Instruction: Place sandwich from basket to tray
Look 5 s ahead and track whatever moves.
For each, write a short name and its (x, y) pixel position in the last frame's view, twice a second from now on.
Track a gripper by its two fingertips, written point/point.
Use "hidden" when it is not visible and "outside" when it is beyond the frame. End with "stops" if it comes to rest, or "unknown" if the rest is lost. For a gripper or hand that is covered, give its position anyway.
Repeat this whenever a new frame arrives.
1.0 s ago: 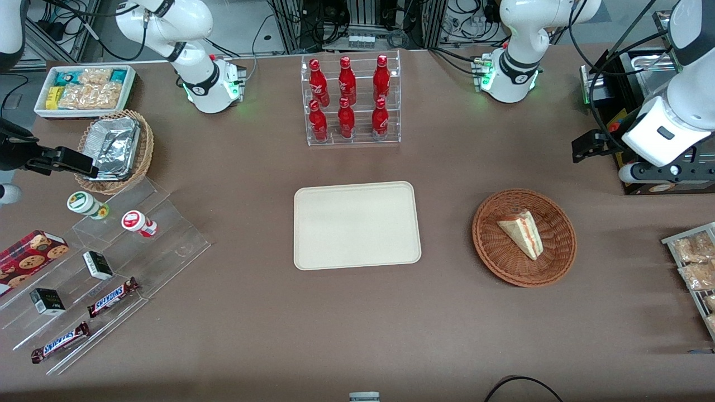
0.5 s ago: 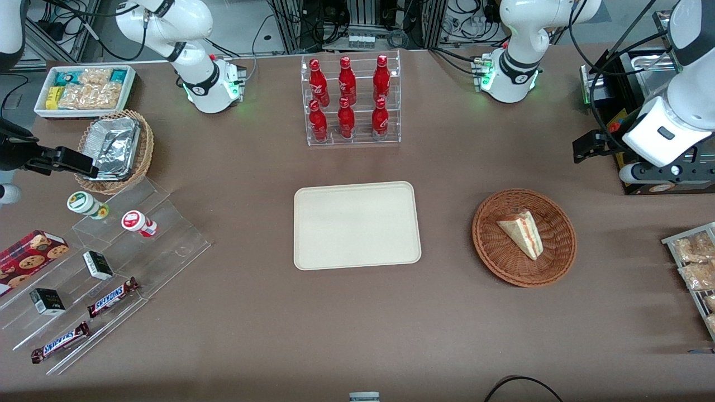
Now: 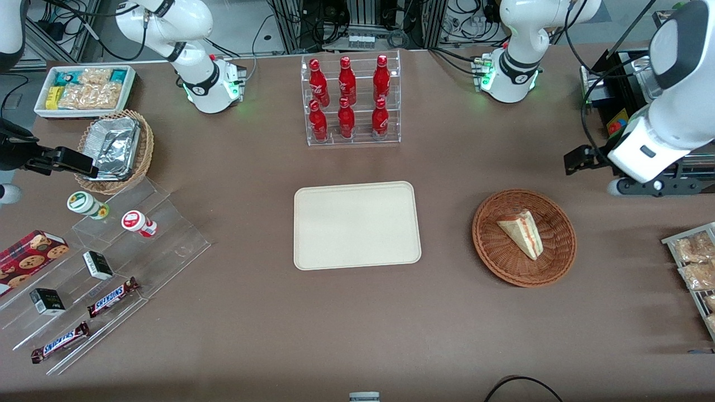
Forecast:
triangular sandwich: (522, 233) (522, 233) (522, 233) (522, 233) (522, 233) (522, 233) (522, 233) (522, 233) (523, 234) (529, 236) (495, 235)
gripper: (568, 172)/(611, 172) (550, 190)/(589, 190) (539, 201)/(575, 198) (523, 216)/(553, 206) (516, 226)/(543, 213) (513, 229)/(538, 214) (512, 231)/(536, 215) (512, 231)/(535, 216) (517, 228)/(526, 222) (528, 228)/(532, 225) (498, 221)/(503, 219)

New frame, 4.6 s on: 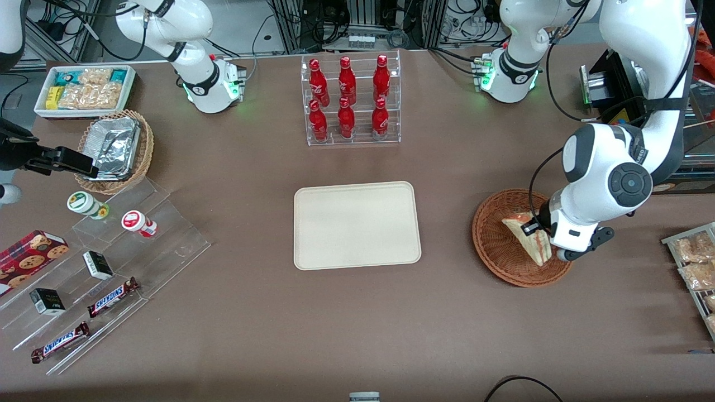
triangular sandwich: (531, 237) (486, 234) (439, 232) (391, 229) (365, 225) (362, 225) stops
gripper: (526, 227)/(531, 225) (490, 219)/(496, 218) (436, 216)/(441, 216) (387, 215)/(392, 215) (359, 209)/(364, 208) (355, 211)/(360, 211) (354, 215)/(362, 214) (344, 219)/(371, 215) (347, 219)/(379, 216) (369, 214)/(404, 210) (414, 222)/(451, 219)

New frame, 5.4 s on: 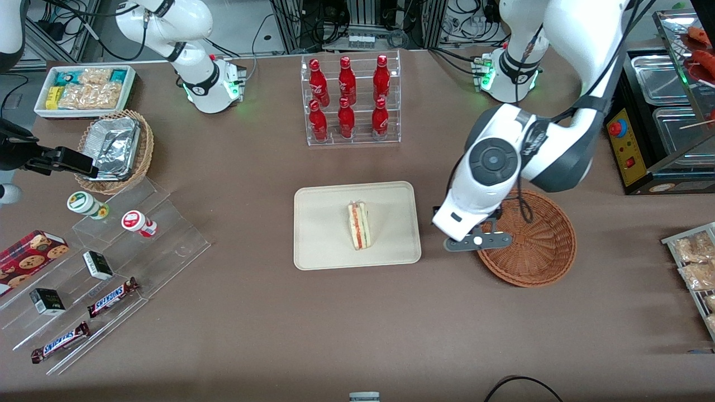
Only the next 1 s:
gripper: (444, 224)/(481, 220) (498, 201)/(537, 202) (555, 166)/(596, 169)

